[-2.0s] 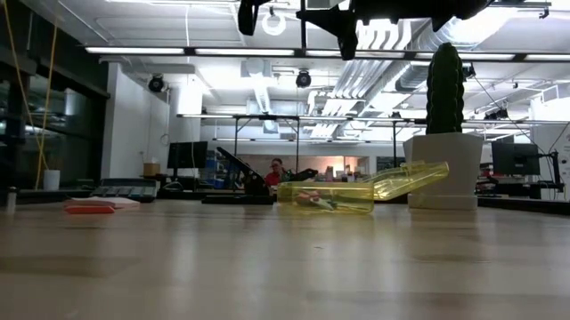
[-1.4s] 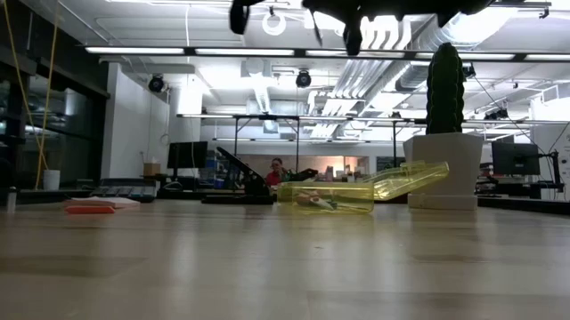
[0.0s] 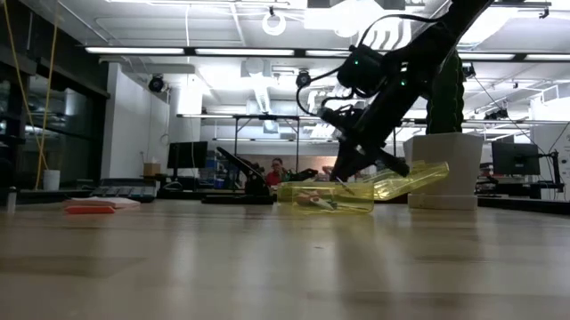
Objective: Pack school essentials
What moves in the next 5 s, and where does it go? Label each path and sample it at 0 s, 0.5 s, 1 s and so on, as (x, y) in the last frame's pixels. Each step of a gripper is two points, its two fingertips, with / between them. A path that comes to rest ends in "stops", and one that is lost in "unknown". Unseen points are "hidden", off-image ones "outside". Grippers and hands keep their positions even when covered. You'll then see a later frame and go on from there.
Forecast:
thin dark pen: (339, 180) (338, 193) (336, 202) stops
robot's right gripper: (333, 182)/(333, 182) (333, 183)/(337, 186) (329, 145)/(341, 155) outside outside outside outside outside/(501, 34) outside outside outside

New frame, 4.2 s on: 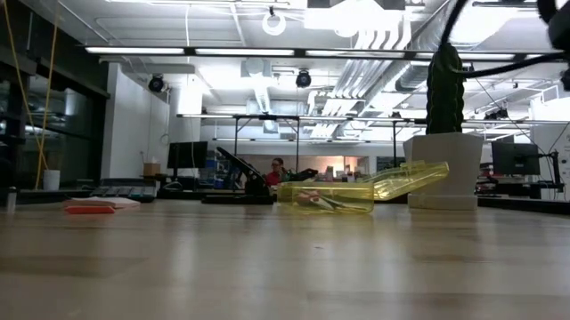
yellow highlighter: hidden hidden hidden hidden hidden (468, 98) (354, 30) (303, 15) (300, 47) (298, 141) (305, 175)
robot's right gripper: outside outside outside outside outside (472, 80)/(472, 80) (319, 16)/(319, 16) outside (305, 19)/(305, 20) (295, 138)/(296, 138) (300, 170)/(302, 172)

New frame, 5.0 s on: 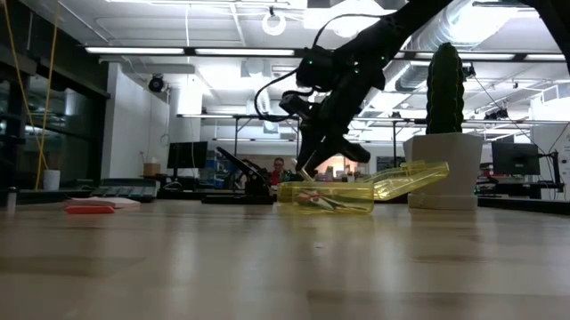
yellow highlighter: (305, 175) (307, 201) stops
robot's left gripper: outside outside outside outside outside outside (85, 31)/outside outside outside outside outside
robot's right gripper: (300, 170)/(302, 172) (297, 170)/(307, 176) (314, 70)/(323, 82) outside outside outside outside/(340, 2) outside/(340, 7) outside/(340, 15) stops

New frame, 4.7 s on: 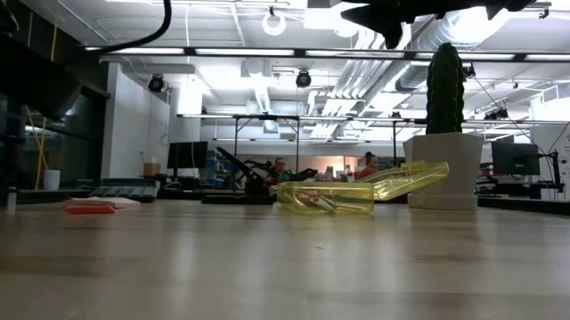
light blue highlighter: hidden hidden hidden (58, 116) (190, 23) (235, 0) (239, 0) (263, 0) (275, 2) (292, 6) (310, 10)
robot's left gripper: outside outside outside (2, 153)/(1, 152) outside outside outside outside outside outside outside
robot's right gripper: (341, 0)/(340, 16) (341, 1)/(341, 17) (341, 1)/(341, 17) (341, 1)/(341, 17) (341, 2)/(340, 19) (341, 3)/(340, 20) outside/(340, 17) outside/(302, 18) outside/(281, 17) outside/(270, 4) outside

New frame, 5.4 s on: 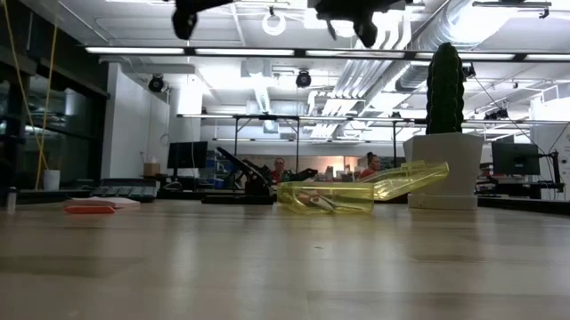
light blue highlighter: (324, 14) (324, 30) (323, 46) (315, 150) (312, 176) (311, 203) stops
robot's left gripper: outside outside outside outside outside outside outside outside (153, 107)/(154, 96) (98, 185)/(99, 184) (90, 211)/(89, 214)
robot's right gripper: (318, 14)/(318, 15) (340, 14)/(340, 14) (326, 25)/(326, 25) (313, 168)/(313, 168) (306, 172)/(310, 177) (302, 143)/(314, 162) outside/(332, 15) outside outside outside/(337, 0) outside/(338, 6)

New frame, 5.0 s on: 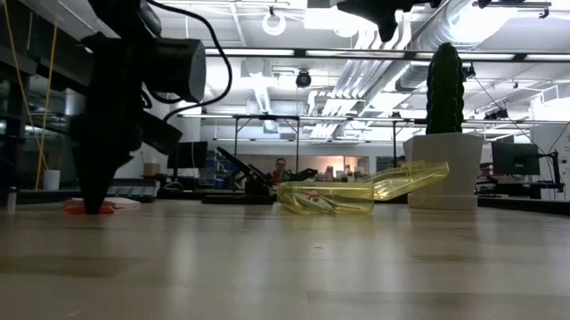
orange-red eraser: (90, 210) (90, 210) (125, 161) (195, 64) hidden hidden hidden hidden hidden hidden hidden
robot's left gripper: (90, 211)/(89, 214) (88, 215)/(86, 217) (95, 190)/(93, 190) (215, 27)/(216, 19) outside outside outside outside outside outside outside
robot's right gripper: outside/(338, 6) outside/(338, 8) outside/(338, 9) outside/(337, 3) outside outside outside outside outside outside outside

